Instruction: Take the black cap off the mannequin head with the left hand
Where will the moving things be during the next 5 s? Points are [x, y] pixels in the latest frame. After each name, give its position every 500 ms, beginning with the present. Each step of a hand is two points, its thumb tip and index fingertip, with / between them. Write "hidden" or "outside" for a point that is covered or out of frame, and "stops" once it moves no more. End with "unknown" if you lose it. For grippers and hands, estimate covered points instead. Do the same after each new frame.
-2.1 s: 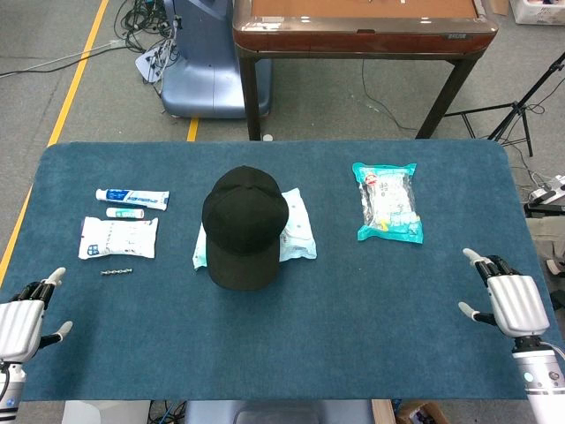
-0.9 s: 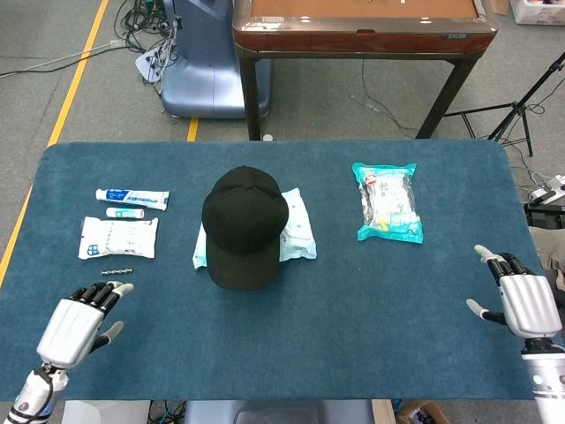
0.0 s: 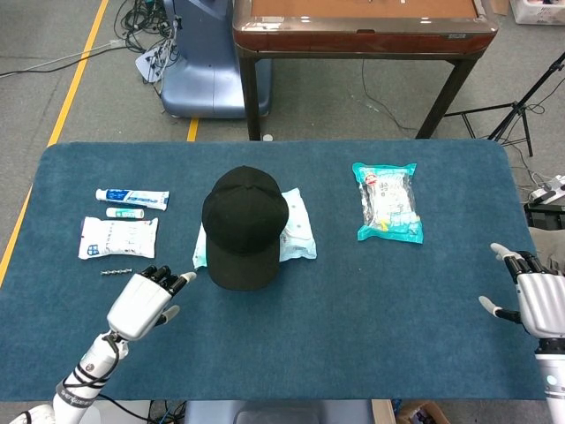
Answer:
left robot hand: [177, 307]/[194, 275] [194, 302]/[210, 273] [203, 297]/[216, 271] [215, 293]/[223, 272] [225, 288]/[231, 269] [227, 286]/[232, 266] [228, 285]/[234, 259] [230, 284]/[231, 262] [229, 279]/[229, 265] [224, 279]/[223, 267] [224, 278]/[222, 267]

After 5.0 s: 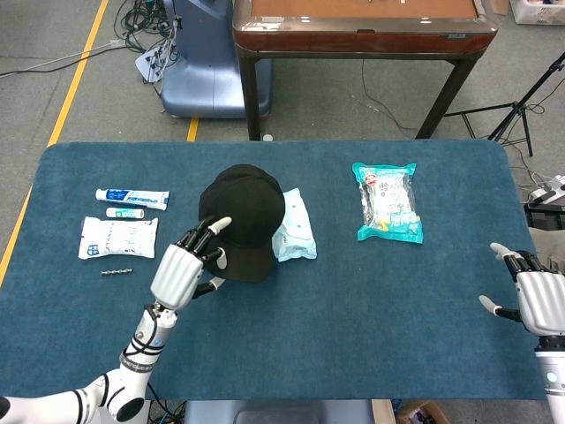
black cap: [241, 222] [244, 221] [244, 217] [243, 207] [238, 191] [219, 180] [180, 182] [159, 178] [150, 198] [147, 209] [148, 223]
left robot hand: [224, 278]/[222, 267] [223, 273]/[220, 262] [222, 260]/[217, 251] [219, 246]/[212, 239] [215, 224]/[205, 220] [200, 199]/[188, 197] [176, 180]/[165, 179] [161, 175]/[151, 173] [144, 199]/[133, 197] [134, 226]/[123, 224] [132, 256]/[123, 254]

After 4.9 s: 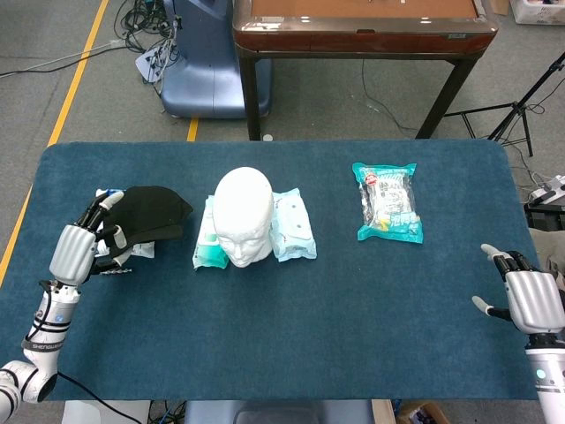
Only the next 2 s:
black cap: [147, 217] [152, 244] [147, 261] [146, 265] [148, 266]
left robot hand: [132, 248]/[122, 246] [132, 289]/[128, 283] [118, 310]/[117, 302] [94, 323]/[99, 287] [78, 332]/[87, 272]

